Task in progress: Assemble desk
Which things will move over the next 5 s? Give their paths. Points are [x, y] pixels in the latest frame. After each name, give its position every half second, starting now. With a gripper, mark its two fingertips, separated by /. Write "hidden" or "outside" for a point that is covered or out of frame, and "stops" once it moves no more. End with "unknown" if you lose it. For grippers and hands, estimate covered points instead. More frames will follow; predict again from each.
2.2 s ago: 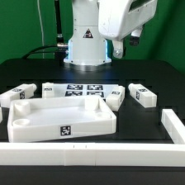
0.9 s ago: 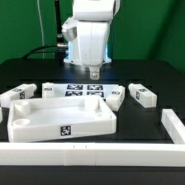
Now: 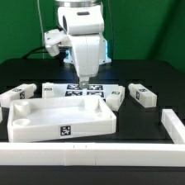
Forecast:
white square tabletop: [62, 119] [62, 119] [62, 119] [62, 119] [63, 119] [63, 119] [70, 124] [89, 128] [107, 130] [114, 130] [112, 131]
gripper: [83, 86]/[78, 74] [77, 90]/[71, 78] [70, 104]/[65, 91] [68, 109]/[64, 97] [66, 104]/[65, 102] [66, 104]/[65, 102] [76, 109]/[75, 107] [98, 114]/[99, 112] [120, 115]/[120, 113] [118, 116]/[117, 114] [117, 120]/[114, 105]

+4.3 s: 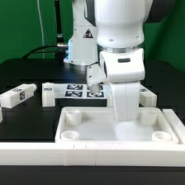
white square tabletop: [115, 130] [113, 131] [111, 131] stops
gripper: [121, 115]/[120, 114] [118, 121]/[116, 110] [116, 108]/[116, 93] [131, 91]/[136, 80] [130, 91]/[139, 80] [132, 89]/[152, 82] [133, 88]/[158, 84] [144, 90]/[166, 85] [138, 94]/[160, 88] [138, 93]/[160, 86] [134, 94]/[156, 88]

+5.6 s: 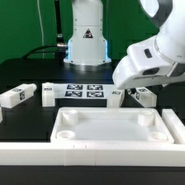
white table leg: [143, 95] [143, 95] [143, 95] [142, 95] [142, 88] [141, 70] [145, 69] [153, 60] [158, 65] [163, 65] [162, 73]
gripper: [134, 93]/[157, 90] [137, 96]/[160, 92] [138, 101]/[160, 96] [144, 100]/[154, 98] [145, 94]/[154, 91] [141, 73]/[152, 71] [147, 71]/[158, 69] [153, 58]/[165, 57] [155, 56]/[168, 55] [160, 52]/[173, 51] [157, 56]/[171, 54]

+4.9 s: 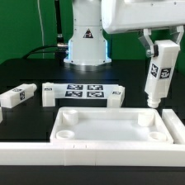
white table leg: [162, 73] [163, 75] [168, 86] [168, 92] [167, 98] [166, 103] [166, 107] stops
gripper: [156, 55]/[170, 54] [157, 58]/[171, 56] [164, 70]/[179, 68] [162, 73]/[177, 71] [163, 79]/[178, 76] [158, 84]/[173, 81] [160, 89]/[174, 86] [160, 88]/[175, 86] [151, 90]/[183, 85] [152, 76]/outside [152, 78]/outside

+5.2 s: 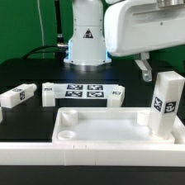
white square tabletop: [111, 130] [111, 130] [111, 130] [111, 130] [111, 130] [111, 130] [111, 130] [112, 130] [112, 129] [115, 128] [119, 126]
white table leg: [166, 107] [162, 108] [153, 111] [153, 111] [153, 111] [153, 111] [156, 110] [158, 108] [160, 105] [164, 105] [168, 105]
gripper: [154, 79]/outside [155, 78]/outside [149, 81]/[180, 72] [148, 82]/[179, 73] [127, 87]/[158, 77] [140, 93]/[174, 80] [144, 94]/[173, 83] [151, 91]/[167, 85] [150, 84]/[166, 80] [163, 84]/[179, 80] [162, 83]/[180, 81]

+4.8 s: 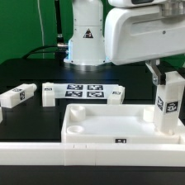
white table leg: [169, 105] [167, 103] [165, 102] [168, 103] [170, 104] [171, 105] [171, 105] [170, 105] [170, 104] [169, 104] [168, 105]
gripper: [164, 83]/[180, 80] [161, 83]/[180, 81] [158, 78]/[176, 79] [164, 77]/[178, 80] [167, 77]/[183, 81] [161, 76]/outside [158, 80]/outside [158, 83]/outside [165, 83]/[182, 78] [167, 82]/[181, 79] [163, 82]/[180, 80]

